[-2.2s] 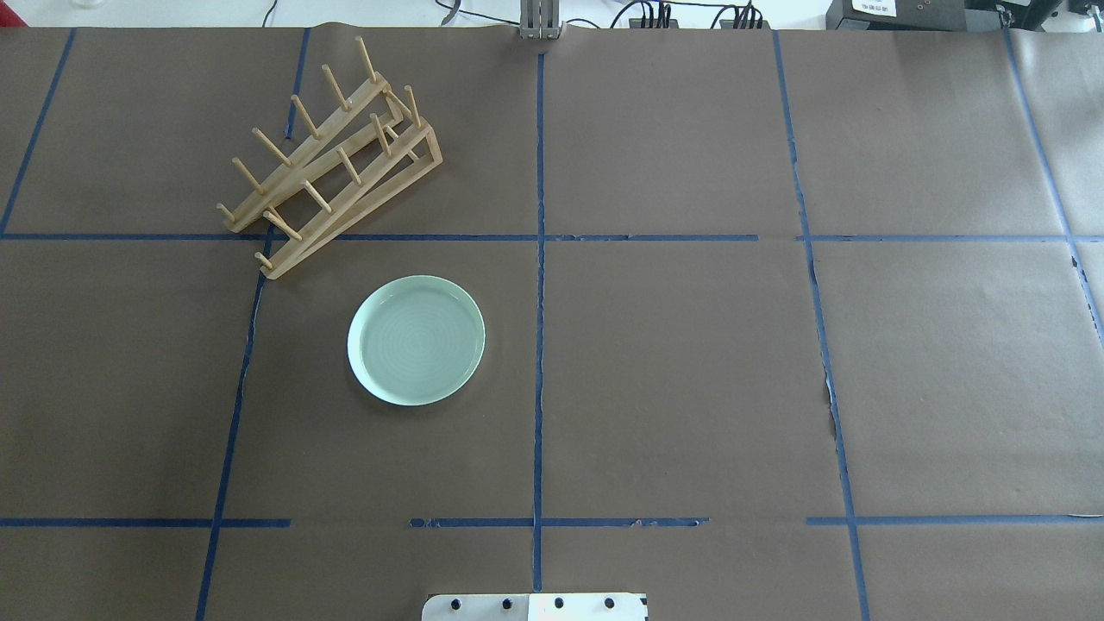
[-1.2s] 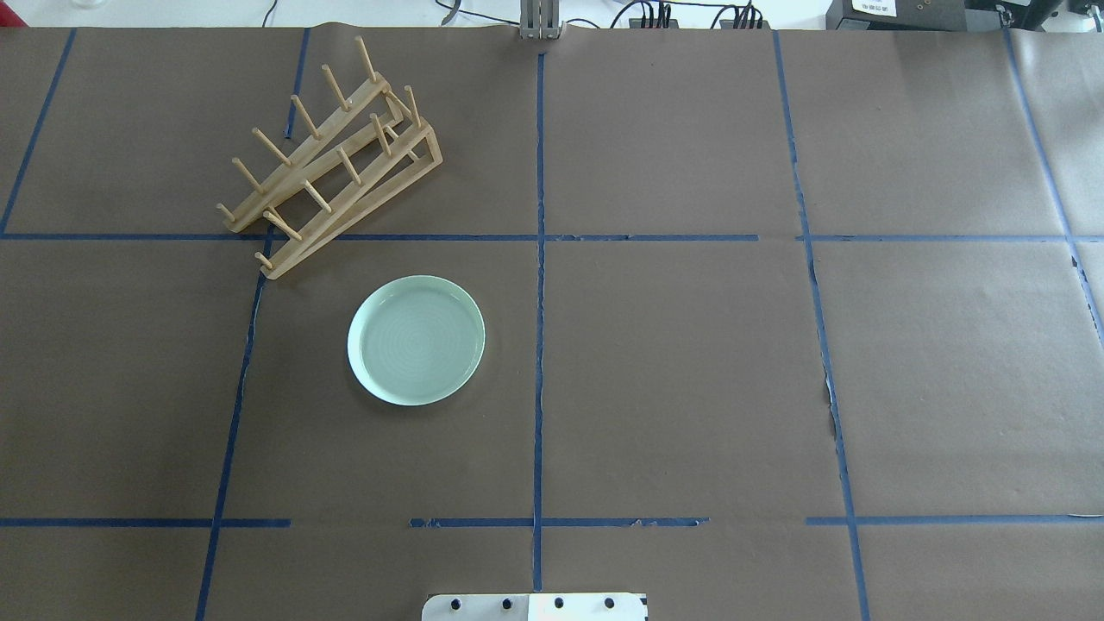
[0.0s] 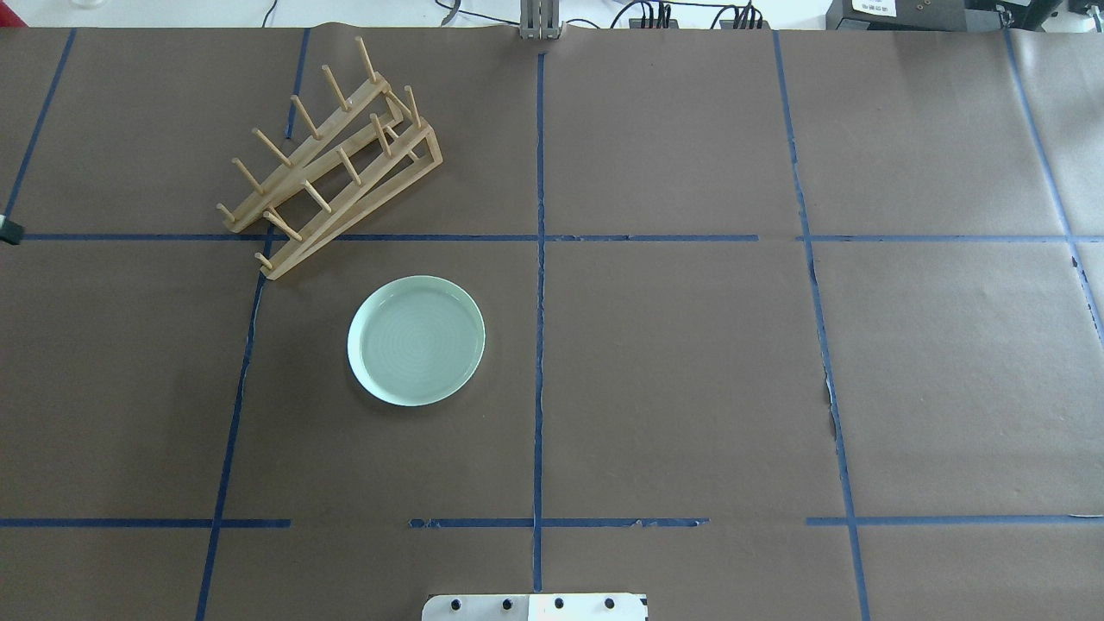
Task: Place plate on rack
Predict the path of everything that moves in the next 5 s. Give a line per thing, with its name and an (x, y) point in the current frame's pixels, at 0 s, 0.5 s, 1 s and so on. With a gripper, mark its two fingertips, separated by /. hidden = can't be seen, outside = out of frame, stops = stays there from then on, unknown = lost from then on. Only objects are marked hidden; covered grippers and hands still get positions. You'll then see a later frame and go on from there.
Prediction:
pale green plate: (416, 340) (416, 340) (416, 340) (416, 340) (416, 340) (416, 340) (414, 283) (412, 190) (409, 97) (360, 36) (359, 6)
black robot gripper: (21, 236)/(0, 240) (284, 255)/(244, 252) (452, 299)/(410, 301) (510, 320)/(464, 323) (507, 338)/(463, 339) (493, 344)/(469, 344) (465, 274)/(456, 272) (431, 158)/(430, 152) (396, 42)/(404, 33) outside outside

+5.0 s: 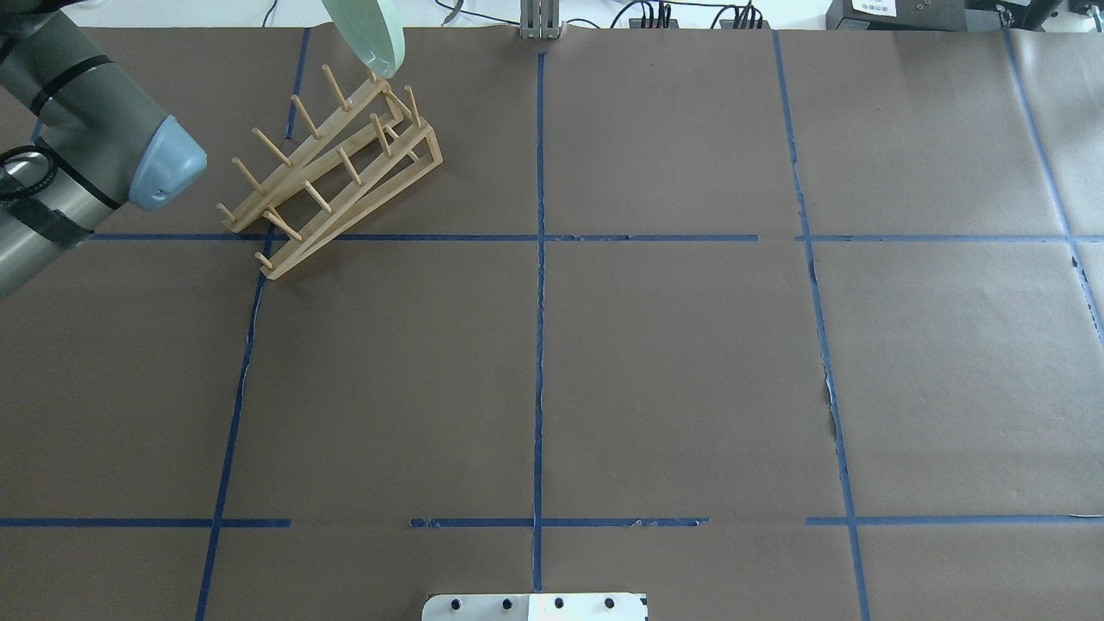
pale green plate: (359, 5) (362, 36) (356, 48) (355, 55) (359, 67) (364, 73) stops
black robot gripper: outside (327, 2)/(337, 0) (322, 11)/(332, 4) (324, 19)/(335, 10) (333, 30)/(347, 21) (343, 35)/(356, 26) (332, 40)/(338, 26) (274, 43)/(265, 28) (217, 69)/(208, 44) (166, 104)/(160, 74) outside

